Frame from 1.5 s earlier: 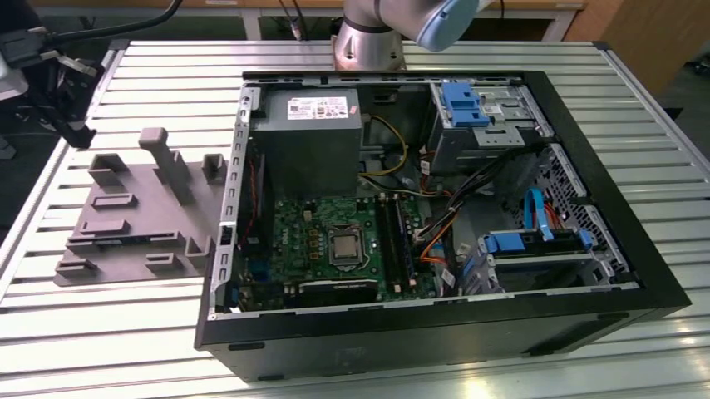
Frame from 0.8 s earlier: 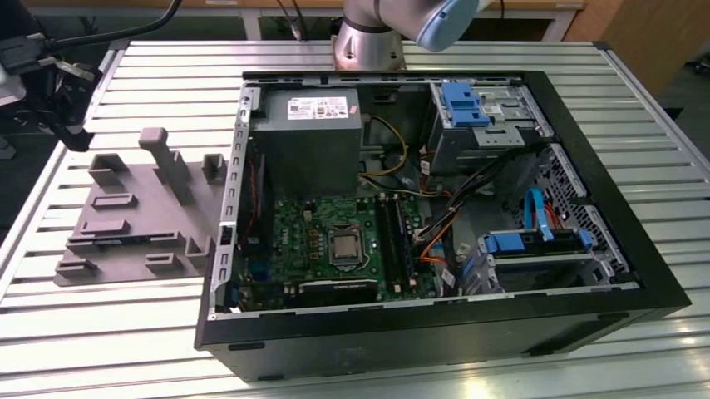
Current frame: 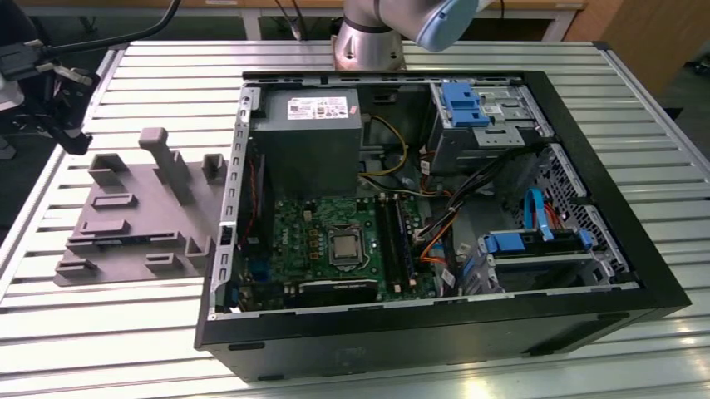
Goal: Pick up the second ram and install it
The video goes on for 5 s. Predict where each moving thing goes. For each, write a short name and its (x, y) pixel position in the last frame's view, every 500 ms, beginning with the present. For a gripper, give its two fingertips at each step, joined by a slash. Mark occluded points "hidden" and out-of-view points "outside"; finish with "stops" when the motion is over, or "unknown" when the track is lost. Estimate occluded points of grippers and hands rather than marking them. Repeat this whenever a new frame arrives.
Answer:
gripper: (87, 155)/(86, 155) (87, 157)/(86, 157) (87, 159)/(87, 159) (88, 161)/(87, 161) (89, 163)/(89, 163) (90, 165)/(90, 165) (91, 167)/(90, 167) (92, 169)/(91, 169) stops

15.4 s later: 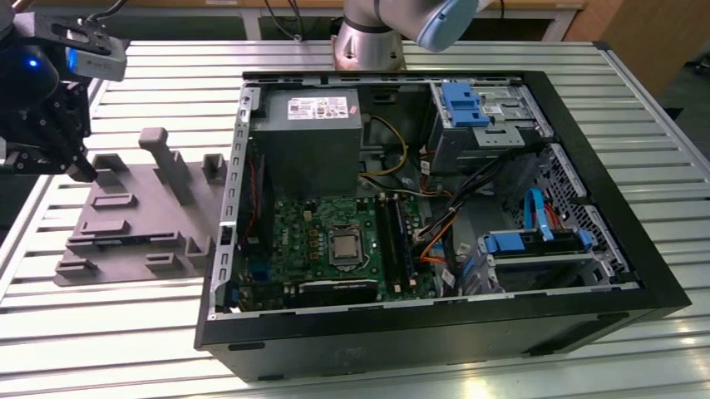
gripper: (92, 184)/(91, 184) (92, 184)/(91, 185) (92, 184)/(91, 185) (92, 185)/(92, 185) (93, 187)/(92, 187) (93, 188)/(93, 189) (94, 190)/(93, 191) (94, 192)/(94, 192) (95, 194)/(94, 194) stops

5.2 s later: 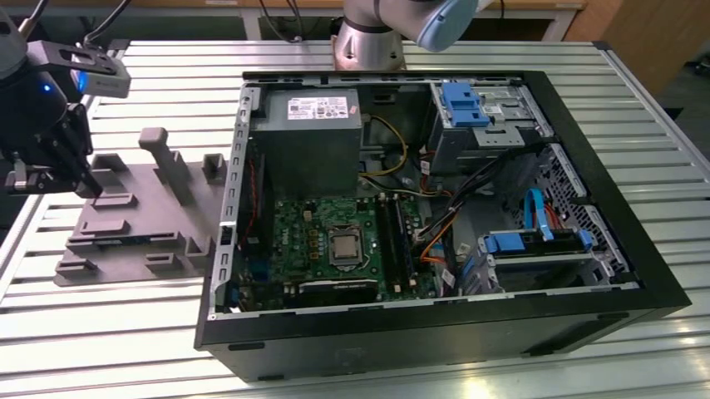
gripper: (97, 199)/(96, 200) (97, 201)/(97, 202) (98, 203)/(98, 204) (99, 205)/(98, 206) (99, 208)/(99, 208) (99, 210)/(99, 211) (100, 213)/(100, 214) (101, 216)/(101, 217) (102, 219)/(102, 220) (103, 222)/(102, 222) (104, 225)/(104, 225)

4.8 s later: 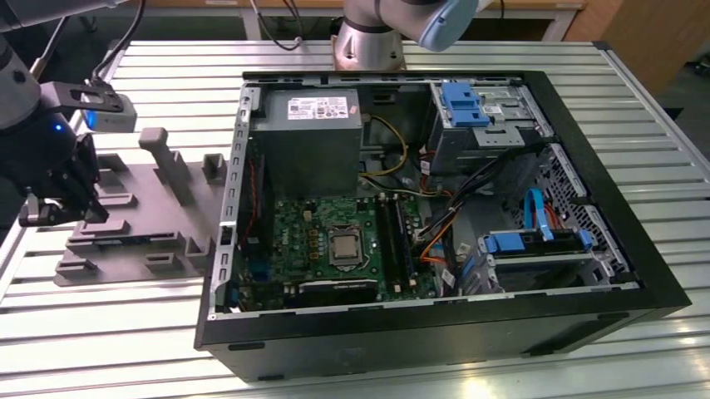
gripper: (103, 224)/(103, 224) (105, 226)/(104, 227) (106, 229)/(106, 229) (107, 230)/(107, 231) (108, 232)/(108, 232) (109, 233)/(109, 233) (110, 234)/(110, 234) (110, 234)/(110, 234) (111, 230)/(108, 239) (113, 225)/(106, 243) (114, 225)/(107, 246)

